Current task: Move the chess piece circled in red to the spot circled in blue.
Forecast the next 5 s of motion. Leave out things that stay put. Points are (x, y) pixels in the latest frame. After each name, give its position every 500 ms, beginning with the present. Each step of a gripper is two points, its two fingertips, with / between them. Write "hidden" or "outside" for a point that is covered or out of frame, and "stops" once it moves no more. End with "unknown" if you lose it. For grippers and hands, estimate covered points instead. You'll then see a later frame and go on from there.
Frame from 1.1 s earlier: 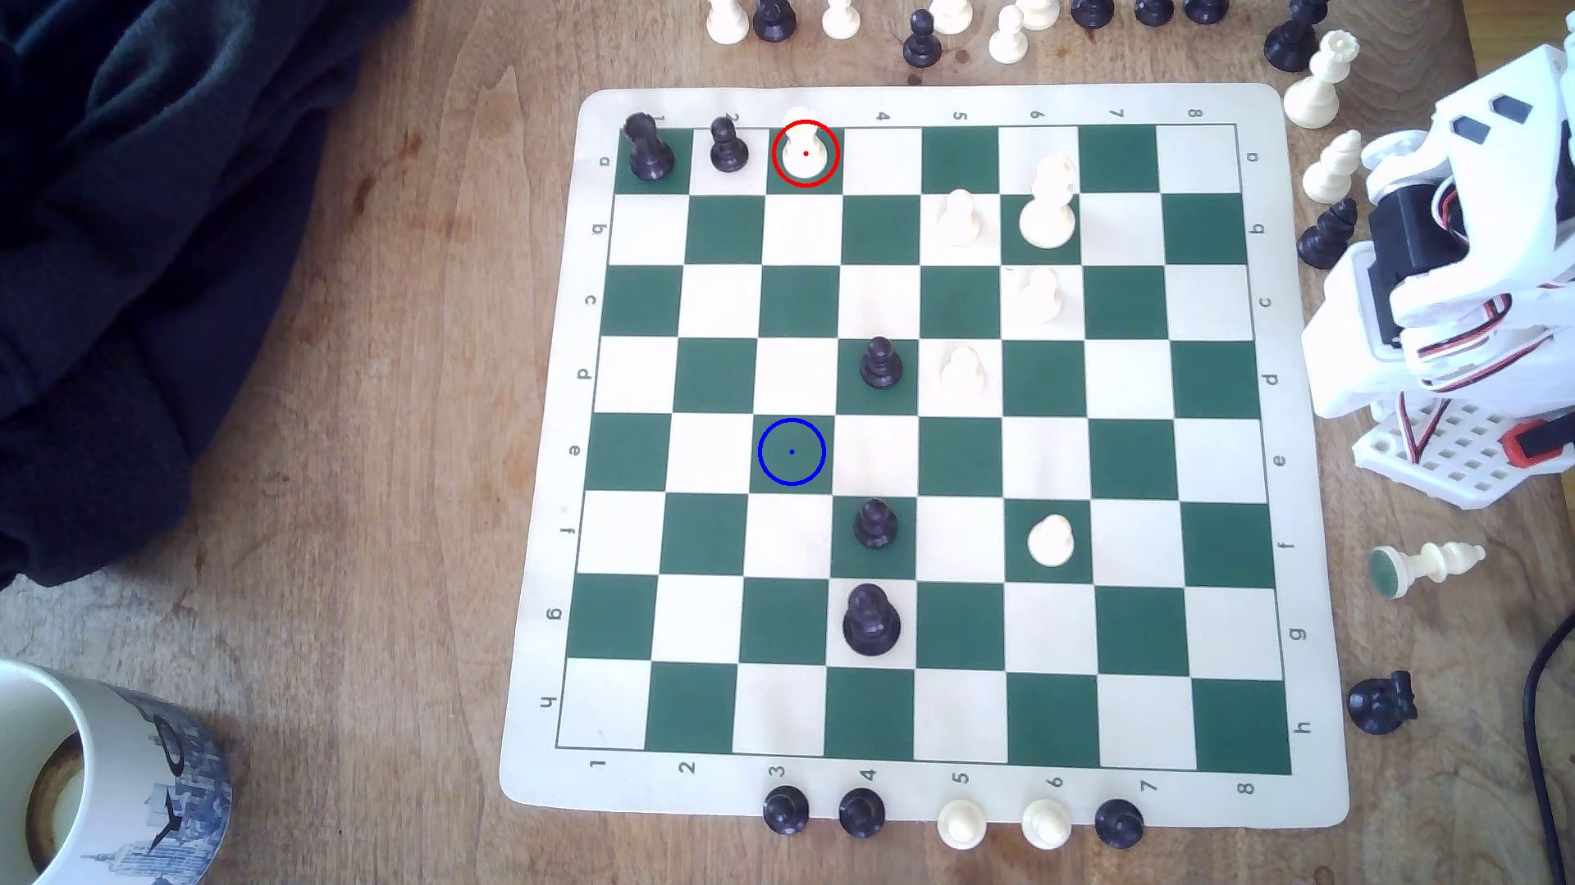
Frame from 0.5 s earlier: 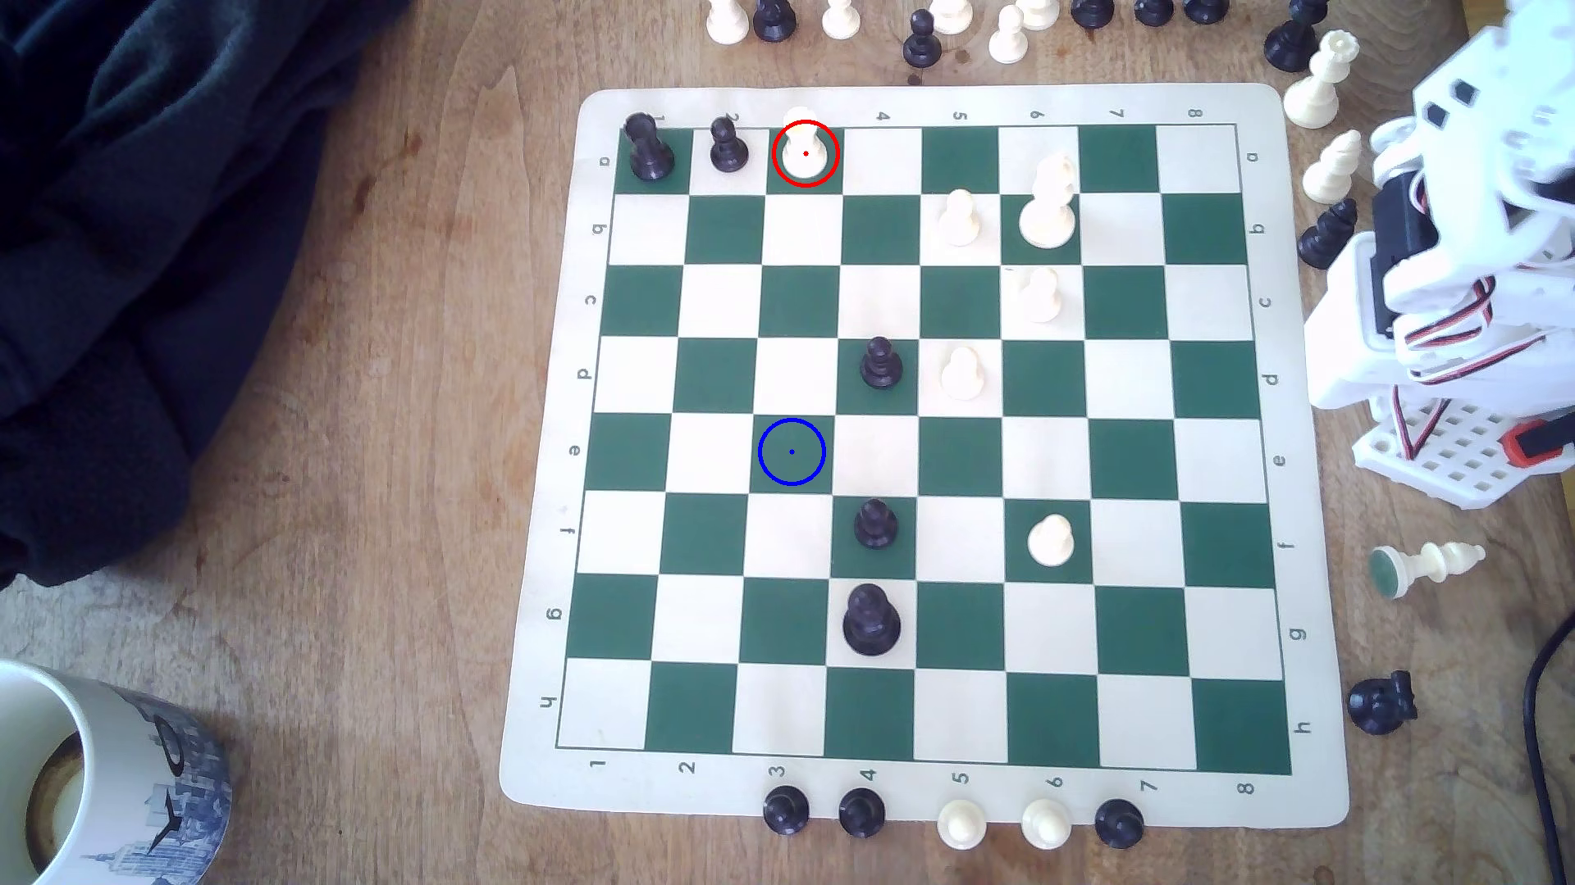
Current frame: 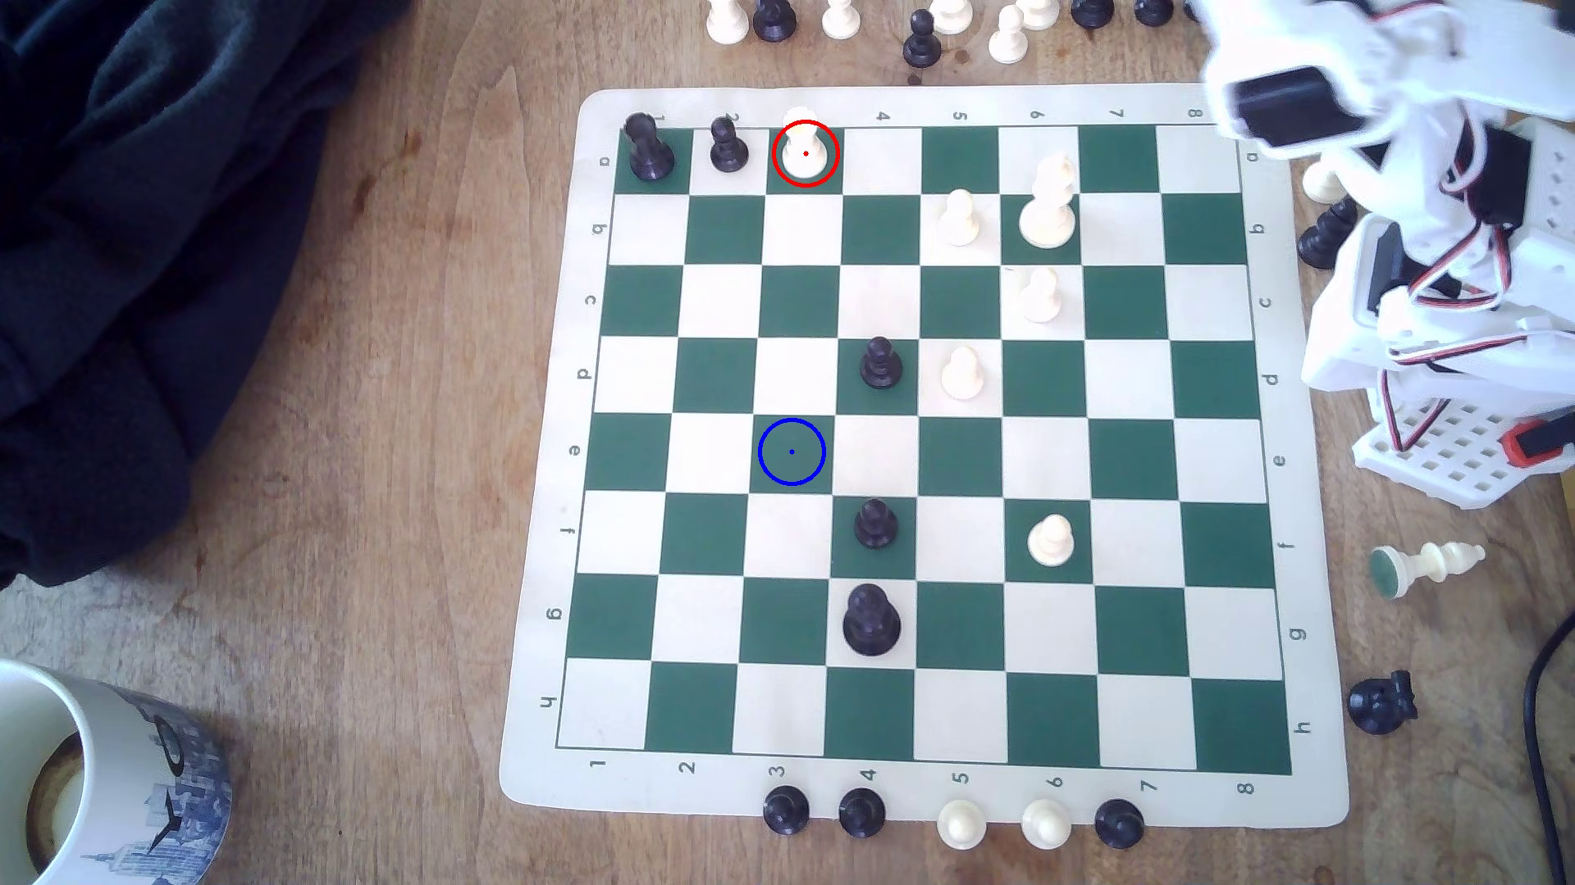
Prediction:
gripper: outside outside (930, 24)/(951, 43) (884, 78)/(939, 113) (841, 107)/(896, 139) (835, 124)/(887, 154) (834, 152)/(881, 179) (805, 146)/(850, 173) (794, 148)/(837, 175) (786, 144)/(828, 170) (780, 141)/(819, 166)

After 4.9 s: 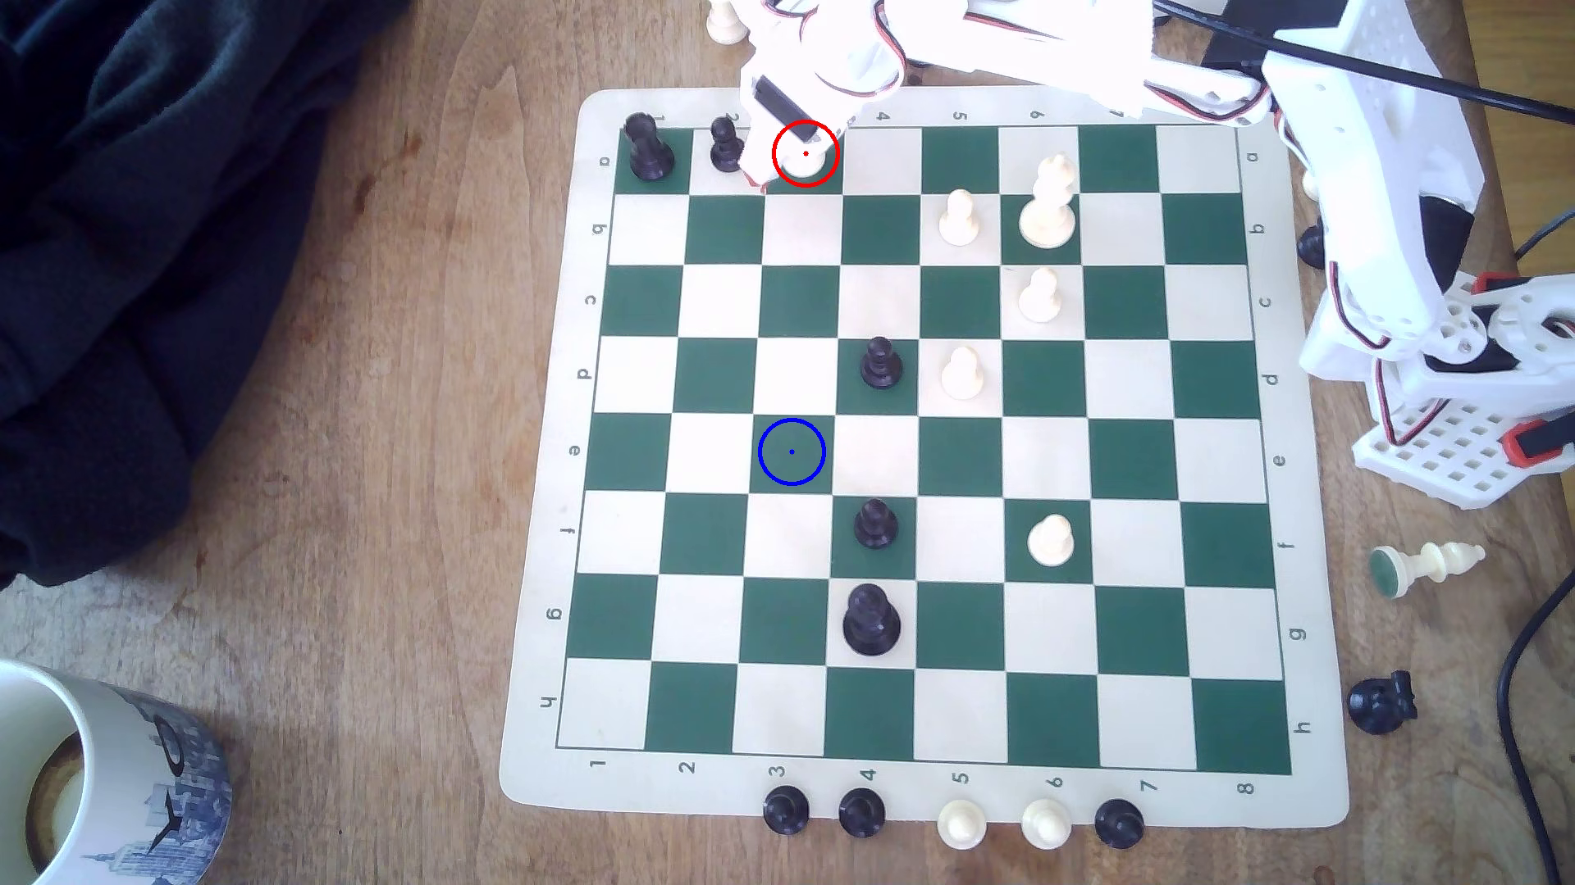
white chess piece: (802, 148) (800, 148) (797, 145) (782, 108) (748, 189) (751, 337) (792, 455) stops
gripper: (780, 141)/(822, 167) (776, 139)/(807, 158) (777, 137)/(789, 145) (781, 115)/(793, 123) (734, 193)/(749, 199) (735, 347)/(751, 350) (784, 454)/(799, 454) (780, 465)/(795, 465) (781, 450)/(796, 450) (781, 453)/(796, 453) (787, 440)/(835, 442)

